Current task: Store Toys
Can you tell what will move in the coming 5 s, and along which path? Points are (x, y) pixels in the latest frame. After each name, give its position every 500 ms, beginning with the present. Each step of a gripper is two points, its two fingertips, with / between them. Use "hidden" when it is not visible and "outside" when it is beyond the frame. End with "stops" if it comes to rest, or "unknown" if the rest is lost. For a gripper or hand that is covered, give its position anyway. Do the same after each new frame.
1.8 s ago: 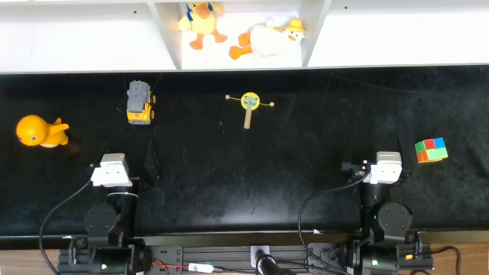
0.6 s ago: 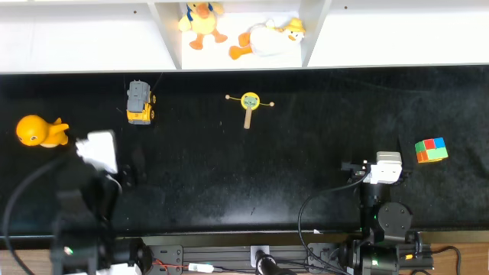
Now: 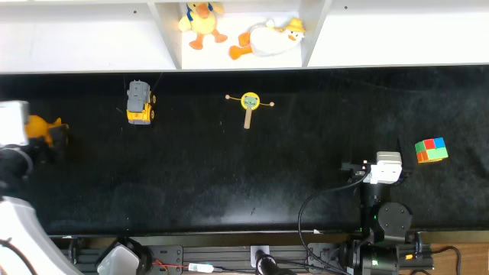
orange dinosaur toy: (42, 131) (42, 131) (39, 127) (37, 122) (38, 96) (37, 62) (40, 55) (46, 51) stops
robot's left gripper: (20, 131)/(64, 126) (15, 133)/(56, 131) (17, 139)/(54, 135) (36, 134)/(37, 134) (34, 99)/(35, 98) (29, 72)/(31, 71) (32, 66)/(34, 65) (41, 60)/(44, 59) (40, 55)/(51, 51) (37, 64)/(72, 52) (80, 120)/(117, 110)

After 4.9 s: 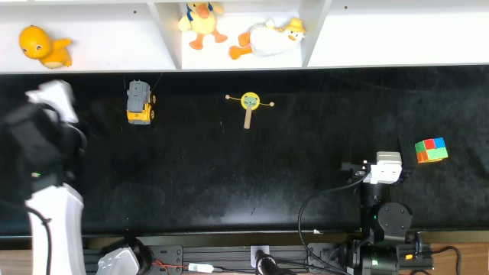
yellow and grey toy truck: (141, 103) (141, 103) (141, 104) (139, 116) (137, 124) (128, 78) (126, 41) stops
robot's left gripper: (66, 114)/(103, 102) (119, 106)/(154, 104) (127, 103)/(152, 102) (130, 106)/(148, 105) (126, 126)/(144, 125) (113, 73)/(132, 73) (112, 41)/(134, 40) (107, 86)/(145, 84) (110, 140)/(149, 139) (111, 141)/(153, 143) (111, 141)/(153, 143)

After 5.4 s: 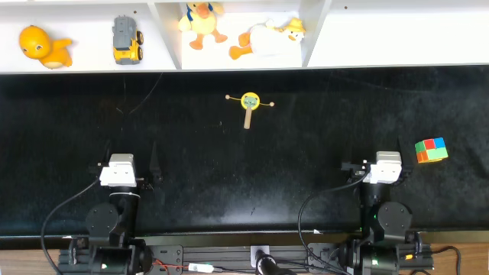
yellow rattle drum: (250, 107) (250, 107) (250, 107) (250, 107) hidden hidden hidden hidden hidden (347, 37) (347, 37)
robot's right gripper: (352, 137)/(397, 138) (323, 154)/(362, 147) (256, 127)/(293, 122) (238, 119)/(266, 118) (249, 117)/(251, 117) (307, 130)/(310, 131) (350, 91)/(353, 92) (342, 52)/(345, 52) (328, 62)/(366, 58) (335, 138)/(378, 140) (344, 156)/(389, 159)

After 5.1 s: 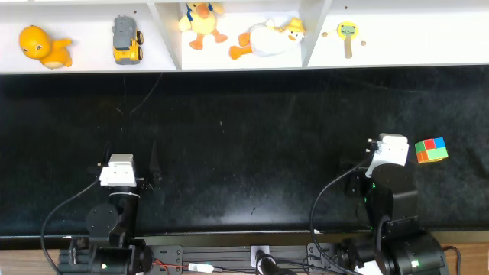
multicoloured puzzle cube: (431, 150) hidden hidden hidden (431, 148) (428, 105) (426, 62) (424, 44) stops
robot's right gripper: (344, 155)/(389, 157) (389, 153)/(436, 153) (419, 165)/(461, 164) (418, 153)/(449, 154) (423, 150)/(443, 152) (438, 95)/(460, 97) (426, 47)/(447, 49) (418, 55)/(459, 60) (370, 111)/(413, 111) (340, 128)/(382, 128) (341, 137)/(384, 136)

